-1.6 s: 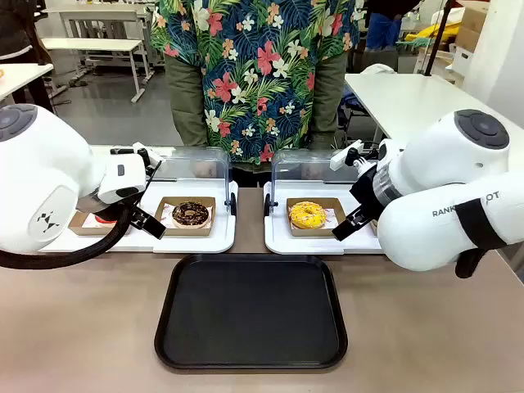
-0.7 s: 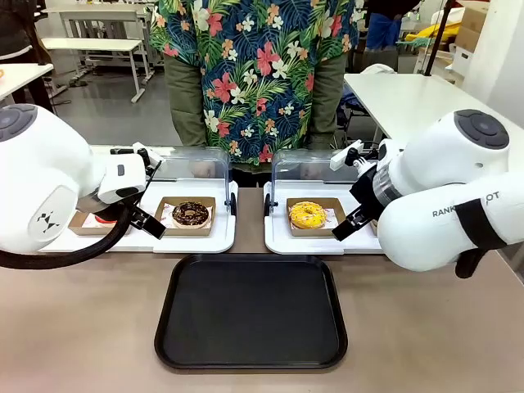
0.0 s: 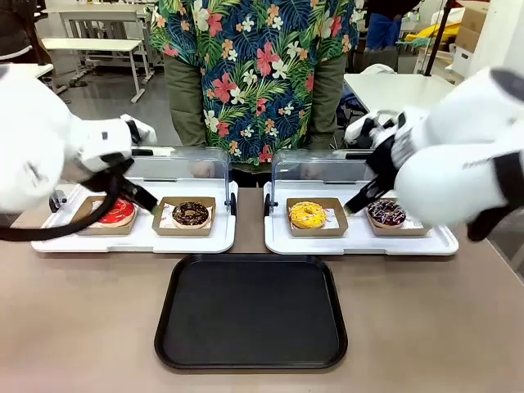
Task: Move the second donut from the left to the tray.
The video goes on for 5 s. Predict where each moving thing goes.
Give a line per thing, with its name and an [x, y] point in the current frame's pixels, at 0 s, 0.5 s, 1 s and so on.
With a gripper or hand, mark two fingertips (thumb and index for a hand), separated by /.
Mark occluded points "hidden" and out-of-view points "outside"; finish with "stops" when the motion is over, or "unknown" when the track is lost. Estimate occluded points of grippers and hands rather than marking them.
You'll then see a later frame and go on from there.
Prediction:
robot's left gripper: [152, 205]/[124, 190] [74, 158]/[68, 146] outside outside outside outside stops
robot's right gripper: [380, 185]/[352, 203] [482, 138]/[463, 153] outside outside outside outside outside stops

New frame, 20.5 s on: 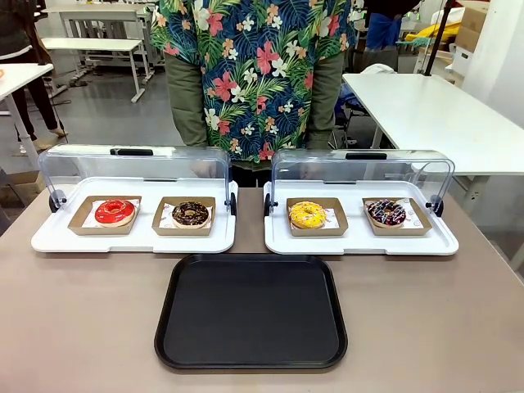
hand on the left: [212, 179]/[206, 186] [212, 179]/[206, 186] [212, 179]/[206, 186] [212, 179]/[206, 186] [212, 179]/[206, 186] [212, 179]/[206, 186] [202, 133]/[201, 150] [195, 122]/[194, 144] [192, 130]/[190, 154] stops
hand on the right: [304, 179]/[308, 187] [304, 179]/[308, 187] [304, 179]/[308, 187] [304, 179]/[308, 187] [304, 179]/[308, 187] [304, 179]/[308, 187] [303, 179]/[307, 187] [302, 178]/[307, 186] [296, 172]/[300, 181] [293, 170]/[297, 179] [301, 176]/[305, 184]

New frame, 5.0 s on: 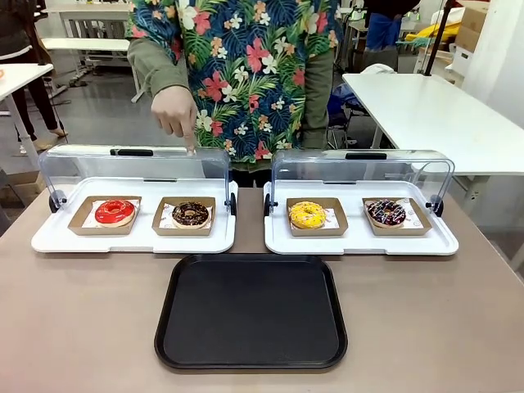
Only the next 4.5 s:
hand on the right: [301, 176]/[305, 184] [313, 179]/[317, 187] stops
robot's left gripper: outside [58, 154]/[68, 121] [141, 210]/[152, 177] [163, 229]/[173, 198] [167, 227]/[177, 197] [164, 227]/[172, 198] [164, 230]/[170, 203] [162, 237]/[168, 212] stops

